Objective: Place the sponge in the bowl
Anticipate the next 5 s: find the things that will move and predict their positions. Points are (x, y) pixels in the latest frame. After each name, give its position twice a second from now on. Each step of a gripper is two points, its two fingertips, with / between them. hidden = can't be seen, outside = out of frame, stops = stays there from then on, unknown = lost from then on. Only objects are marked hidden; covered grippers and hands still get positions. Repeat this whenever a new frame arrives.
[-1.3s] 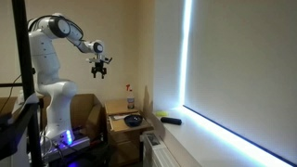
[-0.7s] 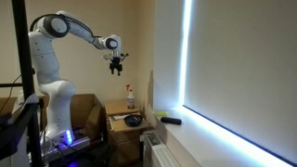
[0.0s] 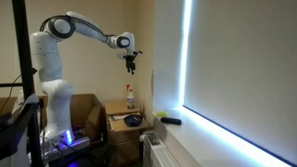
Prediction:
yellow sponge: (161, 114) (161, 114) (161, 114) (161, 114) (161, 114) (161, 114) (161, 114) (161, 114) (161, 114) (161, 112) (157, 108)
gripper: (133, 74)/(129, 72) (154, 84)/(153, 82) (157, 88)/(156, 86) (156, 104)/(157, 101) (156, 105)/(156, 102) (158, 111)/(158, 106) (160, 113)/(160, 109) (158, 116)/(159, 112) (159, 115)/(159, 113) (159, 114)/(159, 113) (157, 105)/(158, 105)

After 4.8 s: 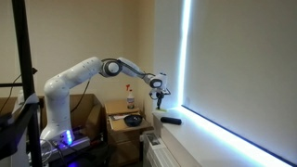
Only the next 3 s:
yellow sponge: (161, 110) (152, 104) (140, 106) (138, 108) (131, 114) (131, 116) (133, 121)
gripper: (159, 109)/(159, 109) (151, 103)/(151, 103) (139, 104)/(139, 104) (137, 105)/(137, 105) (131, 112)/(130, 112) (131, 115)/(130, 115) (136, 117)/(133, 116)

